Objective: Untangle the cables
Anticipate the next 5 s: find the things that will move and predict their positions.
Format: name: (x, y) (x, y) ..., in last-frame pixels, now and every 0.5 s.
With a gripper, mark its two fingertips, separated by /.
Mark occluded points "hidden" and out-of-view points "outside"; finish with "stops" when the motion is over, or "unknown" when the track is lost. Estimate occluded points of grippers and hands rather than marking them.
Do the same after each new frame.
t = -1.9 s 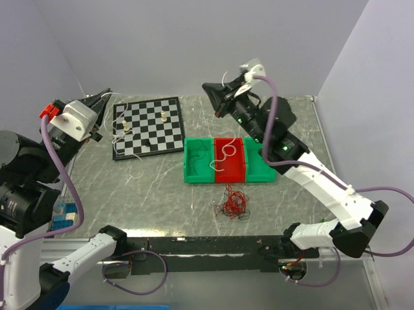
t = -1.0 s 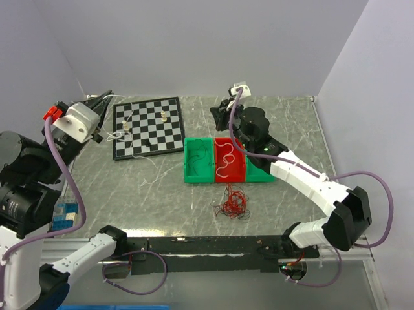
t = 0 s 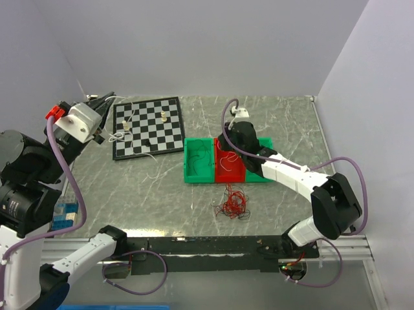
white cable: (128, 135) (131, 134) (134, 134) (166, 139) (215, 153) (228, 155) (229, 159) (228, 161) (229, 163) (230, 163) (232, 161)
robot's left gripper: (116, 93)/(116, 93) (119, 93)/(119, 93) (125, 92)/(125, 92) (163, 85)/(163, 85) (228, 104)/(228, 104) (236, 110)/(236, 110) (238, 124)/(238, 124) (239, 139)/(239, 139) (225, 146)/(227, 150) (213, 136)/(224, 152) (213, 141)/(220, 160)
robot's right gripper: (220, 137)/(220, 137) (223, 154)/(223, 154) (217, 155)/(230, 157) (230, 143)/(243, 146) (256, 145)/(268, 149) (258, 152)/(269, 157) (259, 153)/(270, 158) (261, 157)/(272, 162) (263, 157)/(274, 163) (262, 159)/(273, 165) (251, 163)/(262, 168)

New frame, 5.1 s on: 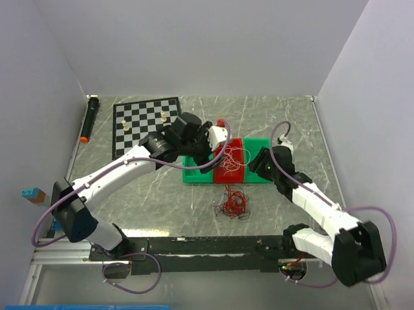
white cable: (232, 160) (232, 160) (232, 160) (232, 160) (231, 160) (229, 161) (227, 163) (226, 165) stops
robot's left gripper: (212, 145)/(219, 165) (208, 150)/(214, 170) (208, 150)/(214, 170) (208, 149)/(214, 169) (208, 149)/(214, 169) (209, 148)/(215, 168) (209, 148)/(215, 168) (209, 149)/(215, 169) (213, 163)/(215, 185) (234, 172)/(230, 189) (232, 195)/(232, 195)
robot's right gripper: (250, 164)/(260, 169) (247, 156)/(255, 160) (249, 152)/(257, 156) (249, 156)/(252, 157) (249, 155)/(252, 156) (247, 154)/(247, 154) (227, 152)/(227, 152) (224, 154)/(228, 155) (233, 149)/(243, 151) (244, 178)/(252, 181) (232, 192)/(238, 193)

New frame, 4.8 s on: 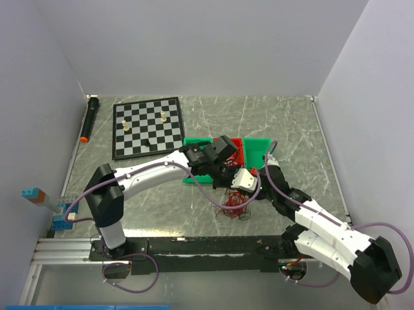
red cable: (233, 201) (229, 207) (211, 209) (201, 211) (193, 203) (190, 202) (190, 200) (188, 189) (195, 184) (190, 189) (191, 187)
red and black cable tangle: (234, 205) (229, 215) (211, 215) (202, 216) (196, 210) (193, 208) (192, 207) (189, 197) (197, 192) (189, 198) (192, 197)
robot's left gripper: (235, 189)/(235, 190) (229, 193)/(229, 193) (203, 191)/(203, 191) (194, 200)/(194, 200) (182, 185)/(182, 185) (178, 189)/(178, 189) (178, 189)/(178, 189) (179, 180)/(179, 180) (182, 166)/(182, 166) (185, 167)/(185, 167) (187, 167)/(187, 167)
robot's right gripper: (236, 187)/(244, 189) (228, 197)/(230, 198) (233, 201)/(233, 201) (222, 203)/(230, 202) (220, 210)/(226, 209) (209, 222)/(214, 218) (204, 217)/(208, 214) (211, 212)/(211, 212) (216, 213)/(224, 210) (201, 214)/(208, 207) (202, 211)/(210, 204)

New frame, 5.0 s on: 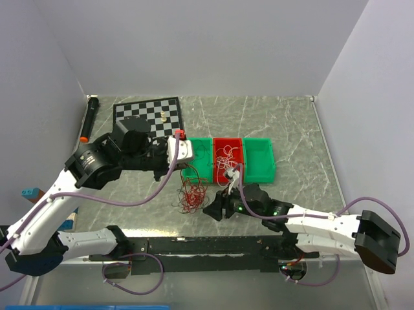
red cable: (191, 187) (197, 183) (196, 182) (200, 178) (182, 127) (140, 37) (187, 123) (202, 157) (208, 178) (238, 147) (258, 148)
red and black cable tangle: (192, 197) (197, 194) (196, 193) (203, 194) (208, 200) (211, 207) stops
robot's left gripper: (187, 167)/(187, 167) (191, 161)/(191, 161) (191, 160)/(191, 160) (191, 152)/(191, 152) (168, 89)/(168, 89) outside (162, 83)/(162, 83) (197, 138)/(197, 138) (207, 150)/(207, 150) (199, 133)/(205, 153) (198, 129)/(206, 153)
robot's right gripper: (203, 210)/(211, 204) (201, 208)/(209, 202) (204, 201)/(204, 201) (214, 205)/(214, 205) (226, 212)/(226, 212) (231, 219)/(231, 219) (213, 198)/(224, 191) (213, 183)/(228, 165) (195, 168)/(208, 154) (235, 141)/(235, 141) (265, 141)/(265, 141)

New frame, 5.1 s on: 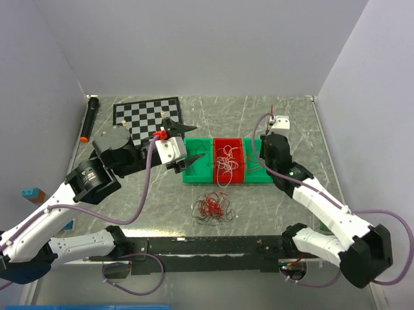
red cable: (261, 149) (262, 146) (259, 154) (256, 159) stops
robot's left gripper: (197, 129)/(205, 153) (196, 130)/(203, 153) (197, 132)/(204, 150) (198, 135)/(203, 150) (201, 158)/(204, 174) (204, 184)/(200, 206) (217, 202)/(215, 211) (219, 199)/(217, 208) (203, 180)/(204, 198) (195, 195)/(195, 211) (196, 203)/(196, 203)
robot's right gripper: (268, 142)/(268, 142) (279, 143)/(279, 143) (269, 151)/(269, 151) (255, 155)/(266, 157) (259, 145)/(269, 148) (243, 179)/(249, 180) (237, 184)/(243, 184) (234, 187)/(241, 185) (221, 199)/(230, 192) (214, 210)/(220, 204) (214, 202)/(214, 202)

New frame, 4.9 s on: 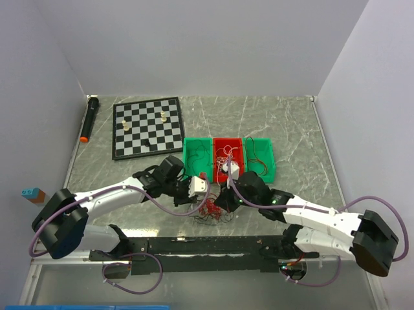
red and black cable tangle: (212, 209) (214, 207) (213, 208) (212, 208) (212, 209) (213, 207) (217, 206) (219, 203) (221, 197) (228, 189) (222, 188)
robot's left gripper: (196, 201)/(196, 202) (193, 204)/(193, 204) (193, 195)/(193, 203) (195, 195)/(196, 204) (197, 197)/(197, 206) (202, 195)/(202, 208) (209, 201)/(208, 216) (207, 210)/(207, 210) (200, 203)/(200, 203) (196, 191)/(197, 208) (204, 183)/(208, 201)
robot's right gripper: (214, 203)/(214, 203) (222, 184)/(222, 184) (217, 194)/(225, 187) (212, 204)/(220, 196) (209, 201)/(213, 197) (212, 193)/(212, 193) (217, 193)/(217, 193) (219, 187)/(219, 187) (226, 179)/(226, 179) (230, 170)/(230, 170) (226, 167)/(226, 167)

